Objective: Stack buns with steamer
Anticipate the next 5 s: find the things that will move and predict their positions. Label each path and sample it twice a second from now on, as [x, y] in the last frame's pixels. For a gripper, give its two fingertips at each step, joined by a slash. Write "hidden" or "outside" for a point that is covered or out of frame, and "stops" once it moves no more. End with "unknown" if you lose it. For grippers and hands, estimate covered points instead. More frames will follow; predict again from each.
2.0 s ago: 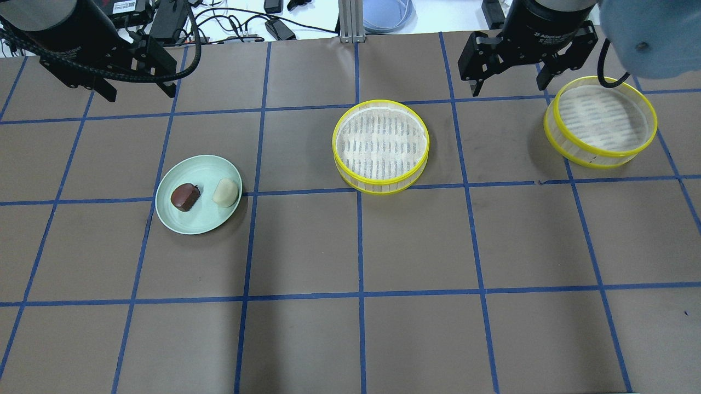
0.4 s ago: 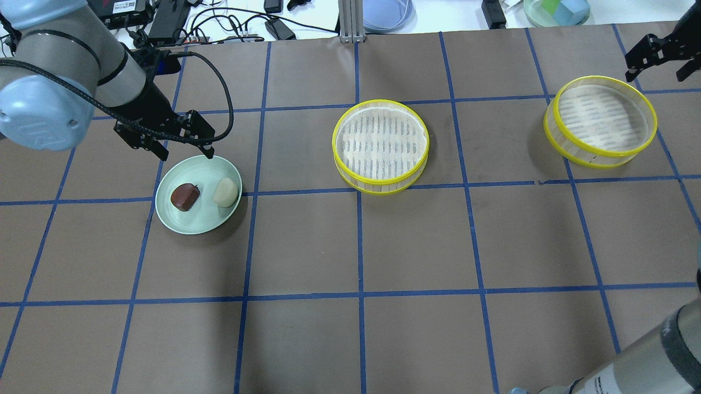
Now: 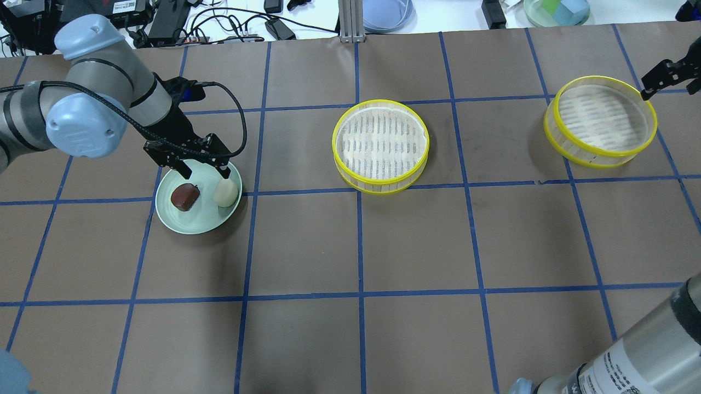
white bun: [226, 193] [225, 193] [224, 193] [220, 176] [242, 140] [303, 103] [348, 110] [359, 130] [352, 137] [347, 143] [347, 143]
yellow-rimmed steamer tray: [600, 121] [600, 121] [600, 121] [600, 121] [603, 128] [612, 125] [614, 109] [582, 92] [537, 83] [497, 83] [457, 94]
robot's left gripper: [192, 177]/[227, 176] [204, 186]/[236, 187] [213, 197]/[237, 198] [216, 186]/[221, 186] [228, 144]/[232, 142] [298, 106]/[300, 104] [348, 114]/[350, 112] [360, 131]/[365, 127] [350, 138]/[376, 112] [340, 126]/[368, 99] [259, 107]/[290, 85]
robot's right gripper: [645, 96]/[687, 91] [635, 112]/[667, 105] [635, 121]/[660, 116] [640, 125]/[660, 121] [647, 124]/[654, 123] [657, 115]/[661, 114] [669, 103]/[673, 103] [635, 87]/[639, 87] [586, 81]/[590, 82] [555, 81]/[559, 81] [519, 85]/[524, 85]

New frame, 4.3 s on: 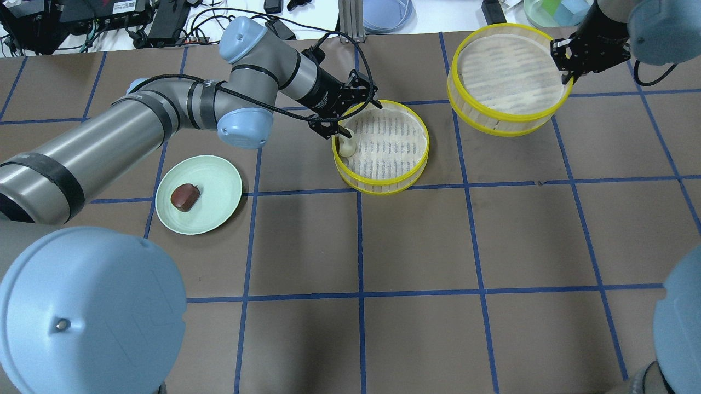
brown bun: [185, 197] [185, 197] [185, 197] [185, 197] [185, 197] [186, 198] [183, 194] [176, 171] [192, 144] [234, 118] [290, 102]
yellow-rimmed steamer tray: [509, 80] [469, 91] [430, 102] [396, 112] [387, 121] [382, 127] stops
robot's left gripper: [351, 134]/[379, 107] [290, 109]/[320, 84] [199, 123]/[235, 109] [177, 172]/[213, 171] [174, 186]/[205, 193] [176, 190]/[204, 198] [186, 196]/[191, 198] [177, 168]/[181, 169] [187, 145]/[191, 145] [229, 112]/[233, 110] [286, 97]/[289, 94]
robot's right gripper: [565, 81]/[569, 81] [535, 82]/[539, 83] [476, 93]/[480, 94] [448, 113]/[452, 113] [438, 120]/[442, 120] [432, 127]/[436, 127] [432, 130]/[435, 131] [431, 132]/[435, 132] [430, 131]/[435, 131] [423, 121]/[444, 122] [430, 104]/[478, 105]

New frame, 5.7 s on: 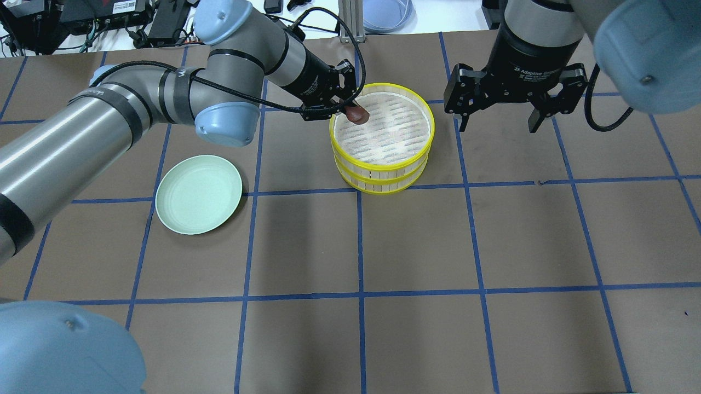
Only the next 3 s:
brown bun: [355, 113] [370, 121] stops
robot's left gripper: [351, 112]/[355, 107] [346, 126]/[371, 101] [309, 103]/[344, 80] [216, 95]/[259, 87] [152, 108]/[204, 108] [135, 115]/[190, 116] [133, 119]/[187, 118]
robot's right gripper: [463, 126]/[527, 128] [467, 119]/[527, 115] [483, 107]/[545, 101] [478, 105]/[541, 98] [474, 106]/[536, 99] stops

